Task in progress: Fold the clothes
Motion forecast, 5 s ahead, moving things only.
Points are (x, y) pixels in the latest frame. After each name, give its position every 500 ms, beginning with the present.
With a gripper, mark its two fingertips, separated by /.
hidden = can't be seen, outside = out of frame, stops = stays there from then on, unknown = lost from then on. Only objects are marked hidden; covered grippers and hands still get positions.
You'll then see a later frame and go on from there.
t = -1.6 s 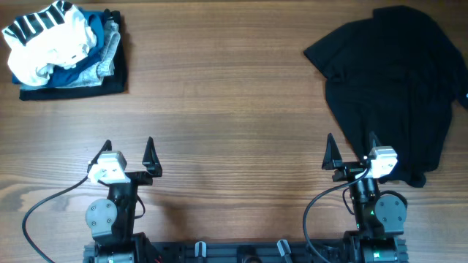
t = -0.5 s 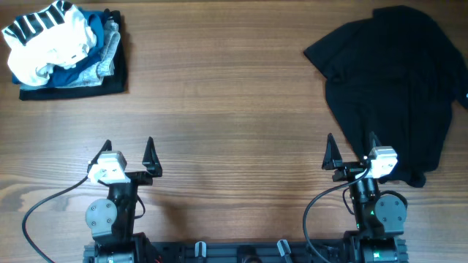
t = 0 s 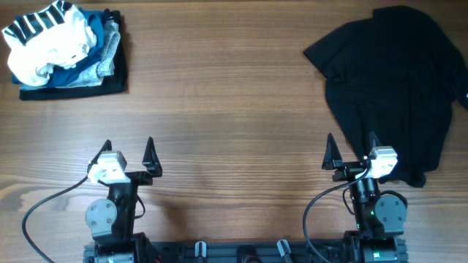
robot's left gripper: (109, 142)/(147, 138) (105, 143)/(144, 137) (102, 144)/(141, 137) (102, 144)/(141, 137) (103, 144)/(141, 137) (103, 144)/(141, 137) (102, 138)/(140, 130) (103, 73)/(139, 67) (115, 81)/(147, 73) (125, 86)/(157, 78) (136, 86)/(168, 80)
robot's right gripper: (331, 135)/(369, 133) (331, 135)/(369, 133) (331, 135)/(369, 133) (333, 134)/(372, 132) (336, 91)/(380, 86) (328, 65)/(370, 57) (324, 69)/(364, 62) (325, 63)/(365, 59) (333, 44)/(372, 43) (354, 69)/(391, 79) (351, 65)/(386, 76)

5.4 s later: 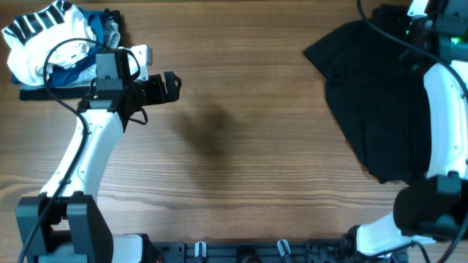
robot's left gripper: (147, 86)/(178, 82) (147, 87)/(179, 83) (151, 89)/(183, 86) (151, 88)/(183, 85) (152, 88)/(184, 85) (161, 86)/(192, 85) (169, 85)/(200, 84) (169, 87)/(200, 87) (169, 88)/(200, 88) (169, 89)/(200, 88) (119, 93)/(151, 84)
robot's right gripper: (379, 16)/(421, 22) (442, 61)/outside (454, 98)/outside (444, 111)/(453, 128) (422, 80)/(448, 105) (319, 77)/(350, 86) (308, 66)/(338, 70) (309, 74)/(332, 76) (311, 74)/(329, 76) (308, 58)/(335, 59) (306, 61)/(336, 65)

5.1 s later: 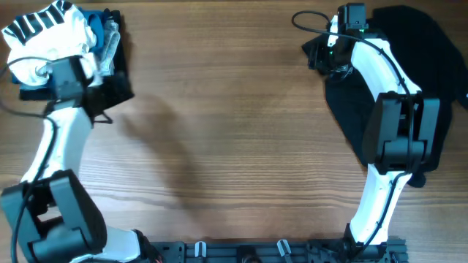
black t-shirt: (393, 89) (393, 89) (384, 88) (350, 89) (298, 97) (245, 116) stops
robot's left gripper: (102, 98)/(133, 85) (96, 101)/(124, 85) (97, 100)/(125, 85) (98, 104)/(126, 88) (98, 104)/(126, 88) (106, 101)/(134, 87) (127, 94)/(156, 84) (142, 74)/(174, 69) (159, 91)/(182, 88) (151, 139)/(161, 136) (155, 151)/(178, 143)
robot's right gripper: (309, 62)/(332, 66) (325, 73)/(325, 73) (307, 72)/(307, 72) (260, 71)/(260, 71) (211, 109)/(211, 109) (158, 148)/(173, 120) (236, 73)/(263, 62) (291, 53)/(316, 56) (289, 55)/(316, 59) (294, 52)/(322, 57) (293, 55)/(322, 60)

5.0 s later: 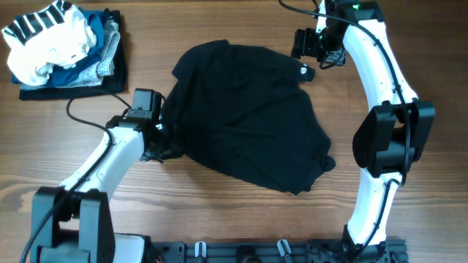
robot's left gripper: (155, 150)/(176, 143) (167, 142)/(167, 142) (167, 140)/(167, 140) stops
robot's right gripper: (293, 54)/(322, 60) (293, 58)/(323, 62) (292, 56)/(322, 63) (275, 66)/(303, 73) (293, 78)/(317, 82) (293, 73)/(293, 73) (316, 53)/(317, 53) (314, 109)/(315, 109) (283, 172)/(283, 172) (278, 194)/(281, 193) (292, 177)/(318, 182)

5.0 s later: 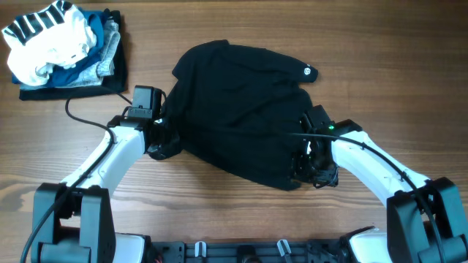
black t-shirt: (245, 115) (245, 115) (245, 115) (245, 115) (244, 115) (242, 111) (239, 99) (243, 105) (246, 112) (239, 111) (237, 106)
robot's left gripper: (167, 137)/(167, 137) (167, 138)/(167, 138) (166, 137)/(166, 137) (166, 137)/(166, 137) (165, 139)/(165, 139) (165, 139)/(165, 139) (155, 118)/(155, 118) (154, 120)/(154, 120) (154, 132)/(154, 132) (147, 132)/(147, 132) (134, 121)/(134, 121)
robot's right gripper: (292, 177)/(318, 182) (272, 179)/(306, 182) (297, 176)/(310, 179) (264, 198)/(290, 198) (279, 188)/(289, 190) (287, 172)/(288, 172) (295, 138)/(296, 138) (303, 168)/(303, 168) (286, 190)/(287, 190) (290, 166)/(291, 167) (312, 118)/(313, 118)

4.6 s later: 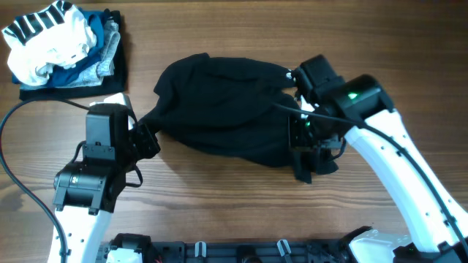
black t-shirt: (236, 110) (237, 105) (234, 103) (242, 123) (251, 142) (254, 141) (256, 141) (256, 141) (256, 140) (257, 127) (255, 107)
robot's left gripper: (143, 131)/(143, 131) (128, 119)/(128, 119) (100, 100)/(100, 100) (53, 79)/(53, 79) (78, 78)/(78, 78) (201, 83)/(205, 82) (230, 134)/(239, 136) (227, 140)/(238, 142) (229, 149)/(229, 149) (234, 109)/(234, 109) (157, 61)/(158, 61)
robot's right gripper: (297, 145)/(297, 145) (319, 112)/(319, 112) (349, 76)/(349, 76) (349, 81)/(349, 81) (347, 83)/(348, 84) (329, 81)/(329, 81) (329, 80)/(329, 80) (327, 82)/(328, 82) (328, 84)/(329, 84) (328, 83)/(328, 83) (326, 52)/(326, 52)

